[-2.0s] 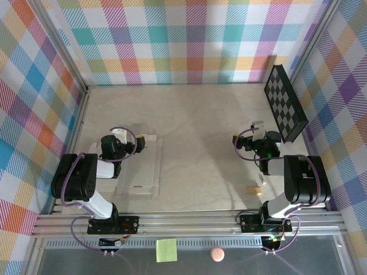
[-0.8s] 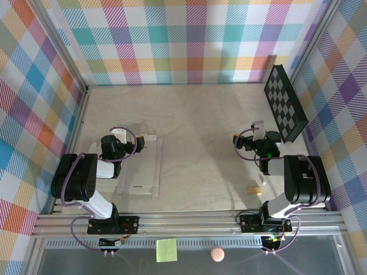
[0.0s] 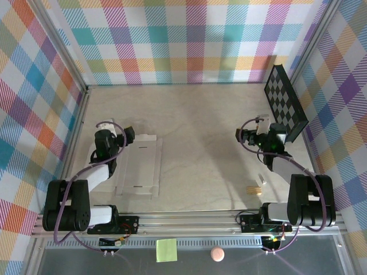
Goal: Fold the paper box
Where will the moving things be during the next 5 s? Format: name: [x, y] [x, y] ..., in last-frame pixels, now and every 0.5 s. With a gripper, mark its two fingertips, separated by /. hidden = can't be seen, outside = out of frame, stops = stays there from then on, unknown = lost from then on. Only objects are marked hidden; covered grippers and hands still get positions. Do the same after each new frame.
white cardboard box blank: [126, 164] [126, 164] [126, 164] [136, 163] [165, 149] [172, 148] [174, 147] [174, 147] [175, 149] [183, 151] [188, 150]
robot's left gripper: [109, 131]/[129, 128] [120, 142]/[136, 135] [137, 161]/[152, 155] [152, 163]/[167, 158] [181, 148]/[193, 143] [186, 141]/[198, 136] [160, 137]/[173, 132] [154, 142]/[164, 139] [157, 152]/[167, 150] [173, 165]/[183, 165] [187, 168]/[197, 167]
robot's right gripper: [239, 130]/[257, 128] [234, 133]/[249, 135] [210, 140]/[225, 142] [203, 141]/[217, 143] [202, 143]/[214, 145] [202, 147]/[211, 148] [194, 158]/[202, 159] [192, 162]/[199, 163] [200, 156]/[207, 158] [208, 140]/[215, 143] [200, 125]/[206, 128]

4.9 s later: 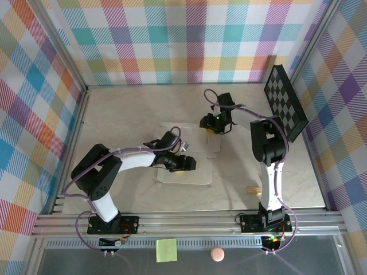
robot's left gripper: [184, 169]/[195, 169] [193, 162]/[203, 161] [192, 157]/[202, 156] [172, 147]/[182, 143] [171, 152]/[180, 148] [167, 149]/[177, 145] [160, 146]/[170, 143] [160, 146]/[169, 143] stops
robot's right gripper: [202, 128]/[208, 130] [198, 120]/[204, 123] [199, 110]/[206, 112] [196, 131]/[202, 134] [198, 148]/[204, 150] [197, 149]/[203, 151] [187, 142]/[192, 144] [184, 144]/[188, 146] stops

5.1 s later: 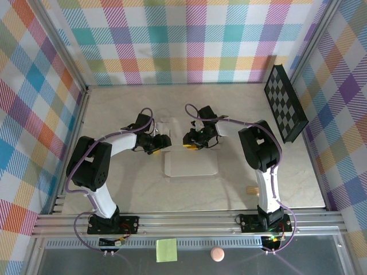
white cardboard box blank: [190, 145] [190, 145] [191, 145] [192, 145] [193, 149] [193, 154] stops
robot's left gripper: [159, 149]/[169, 145] [160, 148]/[169, 145] [164, 144]/[173, 140] [173, 146]/[181, 143] [175, 148]/[182, 146] [172, 154]/[180, 152] [165, 143]/[173, 140] [164, 141]/[172, 139] [160, 138]/[169, 135] [161, 128]/[170, 125] [164, 127]/[171, 124]
robot's right gripper: [184, 147]/[188, 148] [184, 147]/[188, 148] [184, 147]/[188, 148] [185, 147]/[188, 148] [186, 148]/[189, 149] [189, 156]/[192, 157] [187, 133]/[190, 134] [189, 128]/[192, 130] stops

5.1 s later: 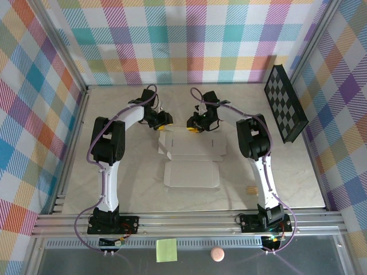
robot's left gripper: [164, 126]/[171, 124] [168, 126]/[173, 123] [174, 125]/[180, 123] [178, 129]/[183, 126] [176, 130]/[182, 129] [158, 123]/[166, 121] [153, 145]/[161, 143] [156, 147]/[163, 144] [158, 149]/[164, 145] [164, 146]/[168, 144] [165, 147]/[168, 145]
robot's right gripper: [187, 130]/[190, 131] [187, 130]/[190, 131] [187, 130]/[190, 131] [187, 130]/[190, 131] [187, 131]/[190, 132] [188, 127]/[192, 128] [193, 147]/[197, 148] stops

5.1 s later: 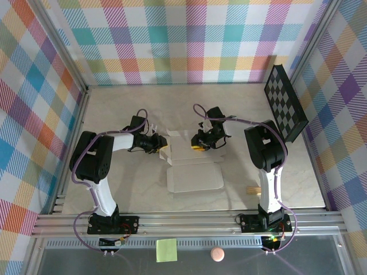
white cardboard box blank: [194, 159] [194, 155] [193, 150] [190, 142] [187, 134] [187, 141] [188, 154] [189, 157] [189, 157] [189, 155] [189, 149]
robot's left gripper: [166, 147]/[168, 146] [168, 146]/[168, 146] [168, 132]/[168, 132] [167, 122]/[167, 122] [166, 120]/[166, 121] [163, 133]/[163, 133] [160, 142]/[160, 143] [160, 144]/[160, 144] [160, 143]/[160, 144] [160, 143]/[160, 144] [152, 116]/[159, 130]
robot's right gripper: [192, 148]/[195, 149] [192, 148]/[195, 149] [197, 135]/[201, 136] [205, 116]/[210, 115] [208, 108]/[214, 102] [204, 114]/[208, 98] [199, 136]/[200, 124] [201, 144]/[201, 139] [201, 146]/[201, 141] [200, 143]/[200, 142] [200, 136]/[200, 136]

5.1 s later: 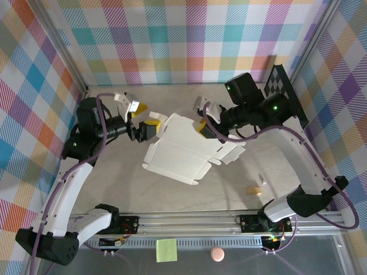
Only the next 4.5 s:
white cardboard box blank: [189, 147] [184, 132] [185, 137] [186, 144] [187, 150] [188, 155] [194, 158] [196, 164] [195, 168] [194, 171]
robot's left gripper: [147, 107]/[159, 122] [145, 105]/[158, 110] [151, 124]/[159, 120] [165, 144]/[170, 142] [172, 160]/[174, 159] [175, 162]/[177, 161] [168, 146]/[173, 146] [161, 143]/[167, 146] [156, 141]/[165, 146] [162, 141]/[166, 145]
robot's right gripper: [199, 131]/[199, 130] [202, 115]/[202, 115] [208, 130]/[208, 130] [210, 135]/[210, 135] [203, 135]/[204, 135] [196, 136]/[197, 136] [200, 137]/[200, 136] [200, 142]/[201, 141] [199, 146]/[199, 145] [198, 149]/[198, 149]

